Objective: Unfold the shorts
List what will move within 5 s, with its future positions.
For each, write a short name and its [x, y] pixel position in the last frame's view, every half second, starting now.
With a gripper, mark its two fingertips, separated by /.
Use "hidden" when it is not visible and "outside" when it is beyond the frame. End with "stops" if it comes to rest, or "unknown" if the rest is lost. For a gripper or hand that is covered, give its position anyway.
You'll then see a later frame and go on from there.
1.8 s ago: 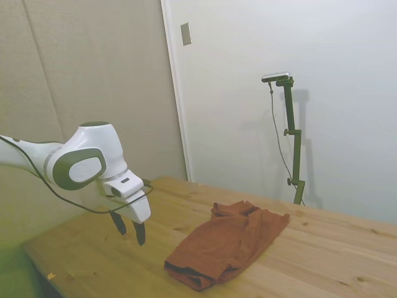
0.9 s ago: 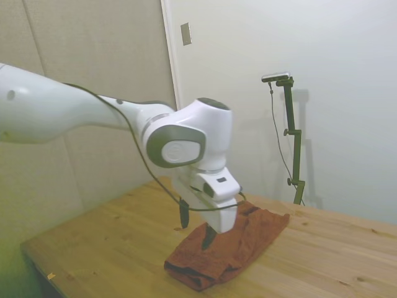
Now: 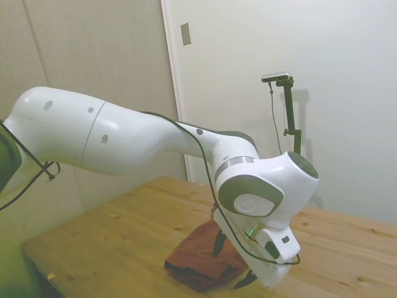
rust-brown shorts: [225, 243] [225, 243] [225, 243] [225, 243] [225, 243] [220, 243] [215, 242] [212, 242] [210, 243] stops
gripper: [236, 285]/[217, 257] [229, 280]/[210, 253] [223, 279]/[206, 257] [218, 274]/[209, 262] [213, 268]/[212, 266] [197, 229]/[197, 229] [175, 221]/[175, 221] [147, 229]/[147, 229] [142, 228]/[142, 228] [139, 234]/[139, 234] [141, 216]/[132, 216]

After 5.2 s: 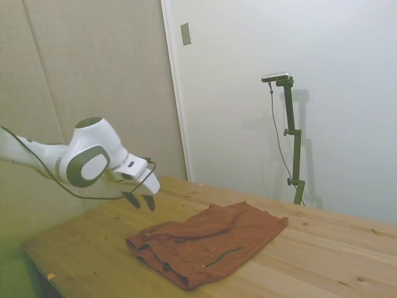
rust-brown shorts: [207, 243] [207, 243] [207, 243] [207, 243] [207, 243] [207, 243] [207, 243] [206, 241] [206, 237] [204, 232] [204, 233]
gripper: [153, 208]/[142, 206] [219, 207]/[205, 196] [231, 211]/[219, 200] [229, 221]/[217, 209] [231, 222]/[221, 211] [229, 221]/[223, 216] [226, 219]/[226, 219] [217, 203]/[217, 203] [203, 181]/[203, 181] [185, 181]/[185, 181] [185, 186]/[185, 186]

